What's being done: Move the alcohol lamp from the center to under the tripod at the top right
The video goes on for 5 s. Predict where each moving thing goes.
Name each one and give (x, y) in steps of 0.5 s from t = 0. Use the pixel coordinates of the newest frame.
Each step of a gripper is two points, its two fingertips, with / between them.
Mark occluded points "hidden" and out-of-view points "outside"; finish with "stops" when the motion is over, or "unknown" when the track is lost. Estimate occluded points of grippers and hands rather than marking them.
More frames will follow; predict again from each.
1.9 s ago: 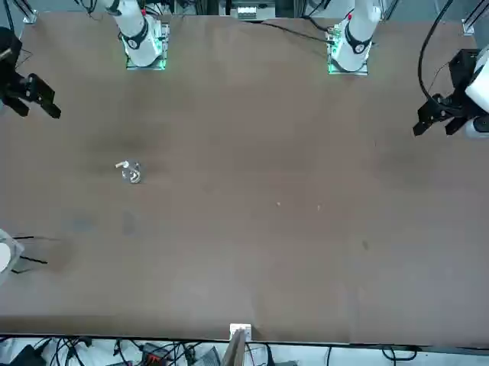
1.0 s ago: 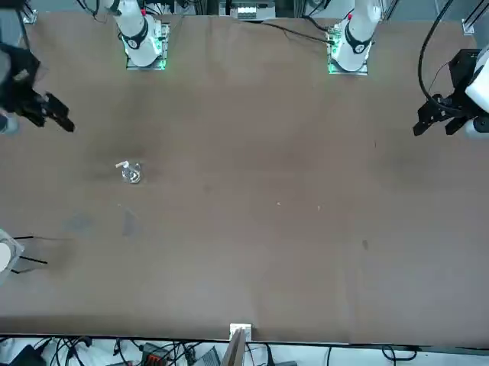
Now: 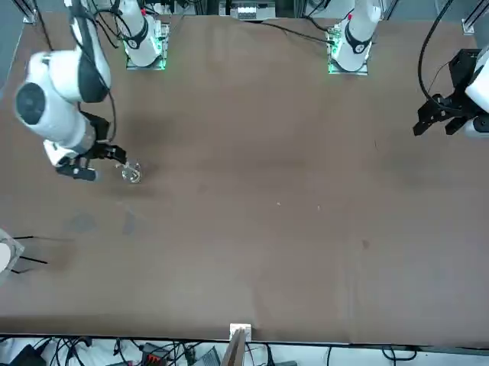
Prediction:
glass alcohol lamp: (131, 172) (131, 172) (131, 172) (131, 172) (131, 172) (117, 178) (91, 190) (64, 203) (50, 214) (48, 225) (47, 231)
left gripper: (125, 162)/(103, 156) (136, 169)/(118, 162) (138, 170)/(122, 164) (138, 170)/(123, 164) (136, 169)/(125, 165) (122, 175)/(112, 173) (94, 188)/(84, 189) (66, 201)/(57, 204) (50, 211)/(43, 217) (45, 217)/(45, 226) (43, 220)/(46, 232)

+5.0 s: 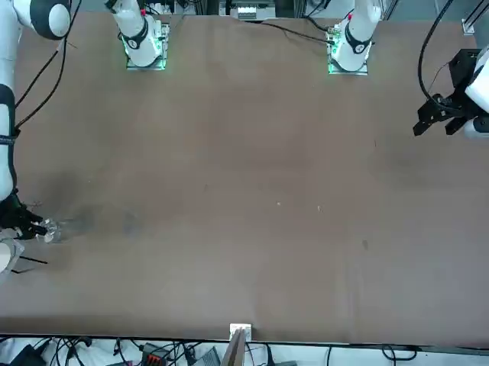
left gripper: (43, 220)/(46, 232) (35, 213)/(44, 231) (41, 198)/(48, 214) (62, 175)/(60, 180) (67, 150)/(38, 144) (68, 151)/(39, 145) (73, 176)/(47, 170) (76, 194)/(56, 189) (73, 200)/(56, 194) (63, 204)/(50, 198) (59, 217)/(45, 210)

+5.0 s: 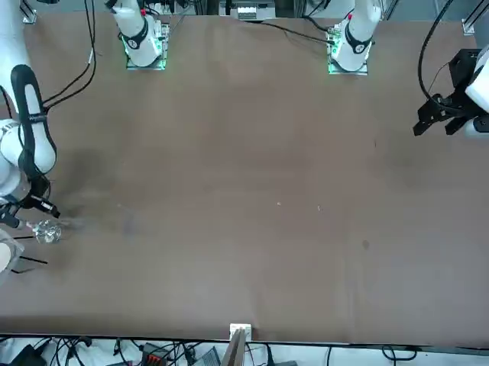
glass alcohol lamp: (47, 231) (47, 231) (47, 231) (44, 235) (40, 241) (34, 249) (29, 254) stops
left gripper: (59, 217)/(45, 210) (62, 218)/(49, 213) (61, 220)/(49, 214) (59, 225)/(47, 220) (56, 232)/(43, 227) (50, 242)/(37, 237) (46, 248)/(34, 243) (46, 251)/(35, 246) (58, 243)/(46, 241) (67, 215)/(55, 218) (63, 180)/(50, 181)

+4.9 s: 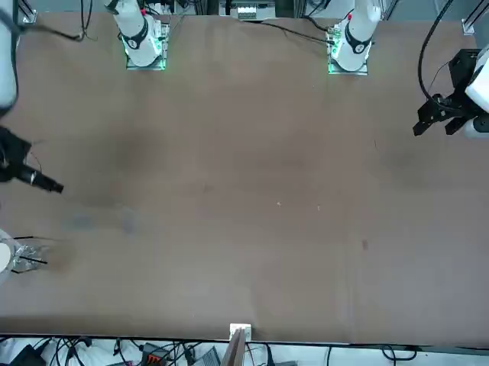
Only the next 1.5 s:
left gripper: (63, 188)/(52, 190) (65, 156)/(46, 156) (68, 124)/(40, 123) (70, 108)/(37, 106)

